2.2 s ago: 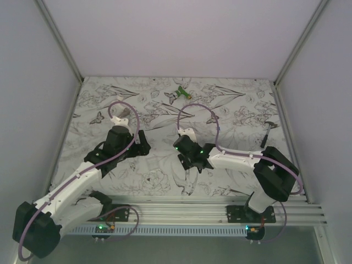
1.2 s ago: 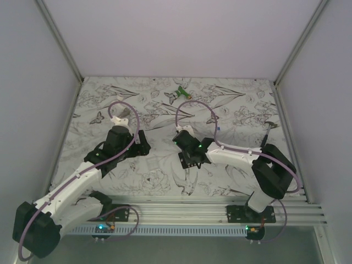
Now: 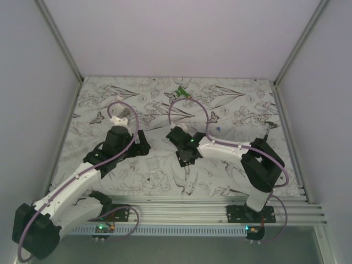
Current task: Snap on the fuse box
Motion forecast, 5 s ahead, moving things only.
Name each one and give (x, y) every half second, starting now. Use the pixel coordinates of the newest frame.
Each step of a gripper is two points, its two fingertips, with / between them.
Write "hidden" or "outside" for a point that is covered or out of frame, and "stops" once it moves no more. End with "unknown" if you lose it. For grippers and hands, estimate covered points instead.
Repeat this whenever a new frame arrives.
robot's right gripper: (188, 158)/(188, 158) (182, 155)/(188, 151) (212, 126)/(219, 126) (217, 125)/(222, 125) (218, 131)/(224, 131) (217, 128)/(225, 129) (217, 127)/(223, 128) (217, 128)/(221, 129) (214, 131)/(220, 132) stops

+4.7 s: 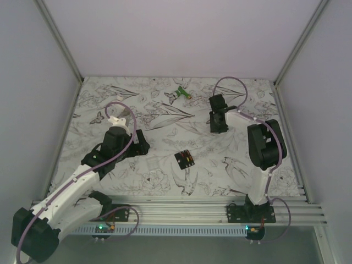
robot's left gripper: (131, 147)/(149, 145) (131, 147)/(149, 145) (131, 147)/(149, 145) (143, 149)/(159, 149) (145, 147)/(162, 147) (140, 147)/(158, 146) (140, 146)/(157, 146) (139, 146)/(157, 146) (139, 146)/(157, 146) (140, 146)/(157, 146) (146, 148)/(162, 147)
robot's right gripper: (214, 132)/(219, 132) (215, 132)/(220, 132) (215, 131)/(218, 131) (208, 134)/(209, 134) (213, 134)/(219, 133) (210, 131)/(216, 128) (210, 134)/(215, 131) (211, 134)/(214, 132) (211, 135)/(215, 133) (212, 134)/(214, 133) (208, 136)/(211, 136)

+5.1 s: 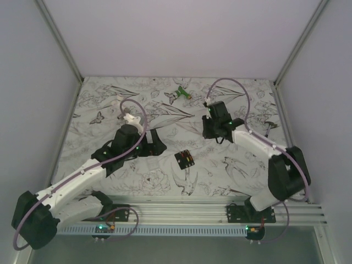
small blue fuse: hidden hidden (183, 133) hidden hidden (177, 136) (177, 142) (177, 150) (179, 150) (182, 144) hidden
robot's left gripper: (150, 147)/(166, 146) (169, 139)/(180, 140) (177, 137)/(183, 138) (181, 136)/(184, 137) (183, 137)/(183, 137) (175, 135)/(176, 135) (177, 151)/(177, 151) (178, 154)/(178, 154) (178, 153)/(178, 154) (146, 142)/(161, 147) (129, 146)/(148, 145)
robot's right gripper: (204, 135)/(206, 134) (187, 131)/(190, 131) (183, 130)/(186, 130) (182, 131)/(184, 132) (181, 132)/(184, 132) (180, 134)/(186, 130) (179, 144)/(181, 137) (178, 152)/(178, 148) (178, 151)/(178, 151) (184, 145)/(184, 145) (185, 155)/(185, 155)

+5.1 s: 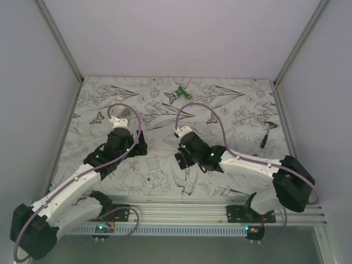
black fuse box base: (185, 160) (185, 160) (185, 159) (184, 158) (184, 159) (183, 158) (183, 158) (184, 157) (183, 153) stops

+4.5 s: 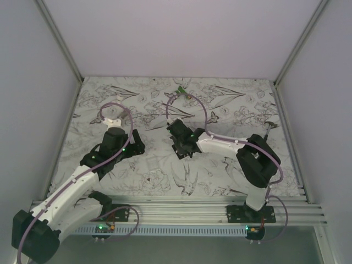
clear plastic fuse box cover: (153, 163) (153, 163) (153, 163) (153, 163) (153, 163) hidden (181, 147) stops
robot's left gripper: (125, 149)/(144, 145) (125, 150)/(143, 145) (122, 150)/(140, 146) (108, 158)/(125, 147) (109, 159)/(126, 147) (114, 159)/(129, 148) (122, 159)/(138, 150) (125, 158)/(141, 150) (125, 157)/(141, 149) (130, 155)/(146, 148) (136, 154)/(152, 148)
robot's right gripper: (183, 152)/(183, 152) (182, 150)/(182, 150) (180, 157)/(189, 153) (149, 162)/(165, 153) (149, 165)/(161, 158) (158, 160)/(166, 154) (178, 146)/(186, 141) (181, 147)/(187, 141) (179, 149)/(186, 143) (179, 149)/(186, 143) (178, 150)/(189, 143)

